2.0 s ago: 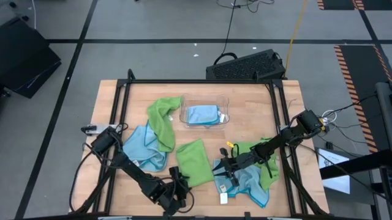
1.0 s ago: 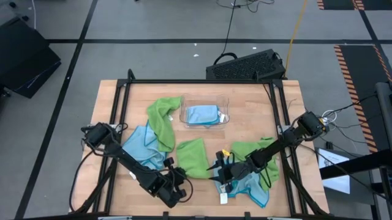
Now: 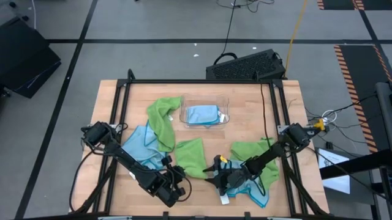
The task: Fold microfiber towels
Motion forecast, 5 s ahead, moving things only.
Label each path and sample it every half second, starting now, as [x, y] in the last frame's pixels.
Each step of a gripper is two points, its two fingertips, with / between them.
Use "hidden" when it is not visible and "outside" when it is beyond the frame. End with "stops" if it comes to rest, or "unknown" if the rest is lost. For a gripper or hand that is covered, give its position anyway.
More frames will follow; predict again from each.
green microfiber towel: [191, 159] [190, 159] [193, 173] [192, 172] [191, 176] [189, 175] [189, 175] [189, 174] [190, 173] stops
robot's left gripper: [185, 170]/[185, 170] [186, 171]/[186, 171] [189, 189]/[189, 190] [184, 186]/[185, 187] [181, 187]/[182, 187] [176, 178]/[176, 179] [177, 172]/[177, 173] [175, 164]/[179, 171] [183, 160]/[186, 165] [189, 160]/[191, 163] [187, 163]/[189, 167]
robot's right gripper: [204, 179]/[203, 171] [203, 174]/[202, 170] [208, 185]/[208, 185] [206, 181]/[206, 181] [204, 182]/[204, 182] [197, 170]/[197, 170] [198, 169]/[197, 168] [200, 167]/[200, 161] [208, 173]/[206, 167] [209, 177]/[207, 171] [211, 181]/[208, 172]

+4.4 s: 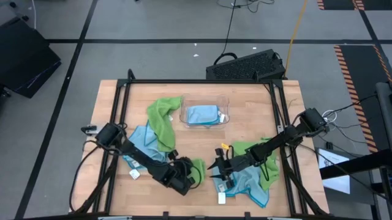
green microfiber towel: [191, 172] [192, 172] [191, 172] [191, 172] [193, 172] [193, 172] [196, 160] [197, 129] [195, 106] [193, 105] [194, 108]
robot's left gripper: [189, 161]/[191, 164] [189, 162]/[190, 165] [182, 167]/[184, 170] [182, 167]/[184, 170] [184, 167]/[185, 170] [183, 166]/[184, 169] [179, 153]/[181, 156] stops
robot's right gripper: [209, 177]/[207, 170] [212, 181]/[209, 174] [207, 185]/[201, 174] [205, 177]/[199, 167] [202, 179]/[196, 170] [200, 174]/[199, 173] [201, 161]/[200, 160] [202, 123]/[202, 122] [197, 106]/[197, 106] [195, 101]/[195, 101] [199, 107]/[199, 107]

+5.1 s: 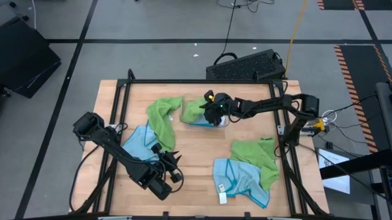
green microfiber towel: [195, 109] [198, 112] [200, 115] [204, 115] stops
robot's left gripper: [179, 151]/[181, 154] [179, 151]/[181, 154] [179, 151]/[181, 154] [180, 148]/[182, 152] [181, 143]/[183, 146] [181, 136]/[184, 139] [182, 136]/[184, 139] [183, 136]/[186, 140] [184, 137]/[186, 140] [185, 135]/[188, 138] [187, 135]/[189, 138]
robot's right gripper: [200, 107]/[200, 107] [204, 111]/[203, 109] [208, 115]/[206, 108] [214, 120]/[212, 112] [206, 112]/[206, 110] [205, 122]/[205, 122] [206, 121]/[206, 121] [198, 121]/[198, 121] [198, 120]/[198, 120] [210, 112]/[210, 112] [211, 111]/[211, 111]

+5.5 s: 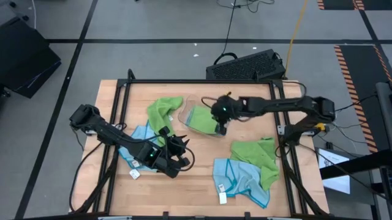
robot's left gripper: [187, 135]/[189, 138] [188, 134]/[190, 137] [189, 134]/[191, 138] [189, 134]/[191, 138] [189, 134]/[191, 138] [178, 139]/[182, 143] [165, 146]/[169, 153] [160, 147]/[162, 155] [160, 145]/[161, 153] [159, 145]/[159, 150] [161, 145]/[161, 148]
robot's right gripper: [212, 119]/[212, 119] [214, 143]/[214, 143] [217, 139]/[217, 139] [218, 130]/[218, 130] [219, 125]/[219, 125] [221, 136]/[221, 136] [232, 143]/[232, 143] [236, 152]/[236, 152] [235, 153]/[235, 153] [237, 157]/[237, 157] [236, 156]/[236, 156]

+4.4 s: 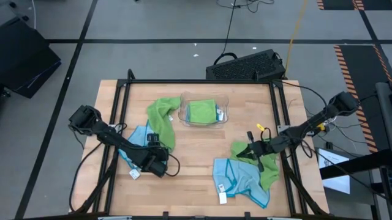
green microfiber towel: [162, 122] [162, 122] [162, 122] [169, 124] [172, 128] [174, 133] [175, 137] [178, 141] [182, 144] [189, 149] [196, 152]
robot's left gripper: [159, 145]/[159, 151] [161, 145]/[161, 149] [163, 145]/[163, 145] [177, 144]/[177, 144] [188, 159]/[188, 159] [192, 165]/[192, 165] [193, 169]/[193, 169] [196, 168]/[196, 169] [205, 172]/[205, 173] [212, 168]/[213, 168] [229, 169]/[229, 169]
robot's right gripper: [236, 157]/[236, 157] [236, 156]/[236, 156] [235, 152]/[235, 152] [228, 156]/[228, 156] [216, 177]/[216, 177] [216, 180]/[216, 180] [218, 194]/[216, 187] [216, 192]/[214, 179] [223, 195]/[220, 183] [236, 191]/[231, 180] [248, 190]/[242, 179]

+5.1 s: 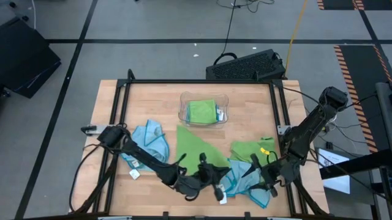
green microfiber towel: [197, 153] [198, 153] [198, 153] [198, 152] [198, 150] [201, 147] [201, 147] [201, 147] [200, 148] [201, 154] [203, 169]
robot's left gripper: [231, 168]/[231, 168] [233, 163]/[234, 163] [233, 164]/[233, 164] [231, 158]/[231, 159] [232, 149]/[233, 150] [233, 146]/[233, 147] [233, 144]/[233, 145] [232, 143]/[232, 144] [226, 142]/[226, 142] [209, 162]/[209, 162] [190, 180]/[190, 181]
robot's right gripper: [248, 189]/[242, 178] [252, 188]/[245, 178] [254, 190]/[247, 179] [235, 169]/[234, 157] [231, 168]/[231, 157] [224, 168]/[225, 158] [218, 180]/[219, 169] [215, 174]/[218, 166] [216, 169]/[216, 169] [218, 164]/[218, 164] [225, 170]/[225, 170]

